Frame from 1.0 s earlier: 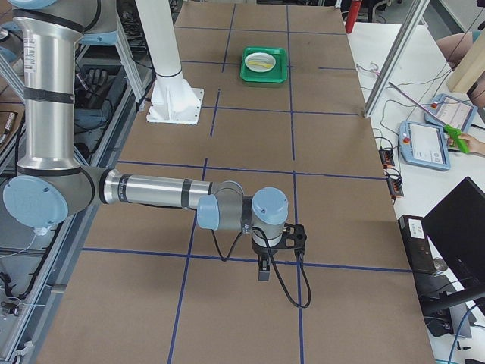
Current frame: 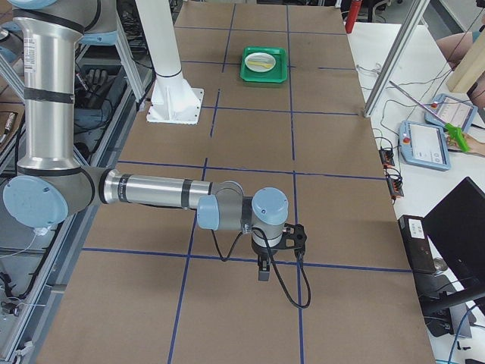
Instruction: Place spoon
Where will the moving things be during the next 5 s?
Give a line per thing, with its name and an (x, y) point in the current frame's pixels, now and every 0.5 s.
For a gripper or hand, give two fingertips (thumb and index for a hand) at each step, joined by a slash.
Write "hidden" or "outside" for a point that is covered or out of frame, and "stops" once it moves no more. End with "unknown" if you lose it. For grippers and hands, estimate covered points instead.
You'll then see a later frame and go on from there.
right gripper: outside outside (273, 33)/(273, 31) (270, 46)/(270, 43) (267, 59)/(267, 57) (263, 65)/(263, 62) (261, 66)/(261, 64) (260, 66)/(260, 64) (260, 66)/(260, 64) (264, 70)/(264, 68) (267, 74)/(267, 73)

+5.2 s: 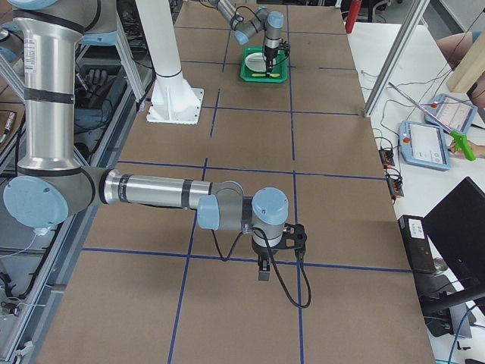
green-handled reacher stick: (438, 123) (438, 123) (438, 121) (439, 118) (439, 117) (438, 116) (438, 116) (439, 115) (440, 113) stops
right gripper: (268, 76)/(268, 74) (281, 61)/(281, 59) outside outside outside outside outside outside outside outside outside
human hand: (462, 141)/(450, 147) (462, 141)/(450, 147) (463, 138)/(450, 144) (464, 135)/(451, 141) (464, 133)/(450, 140) (463, 133)/(448, 140) (463, 133)/(449, 139) (463, 133)/(450, 137) (464, 133)/(452, 137) stops

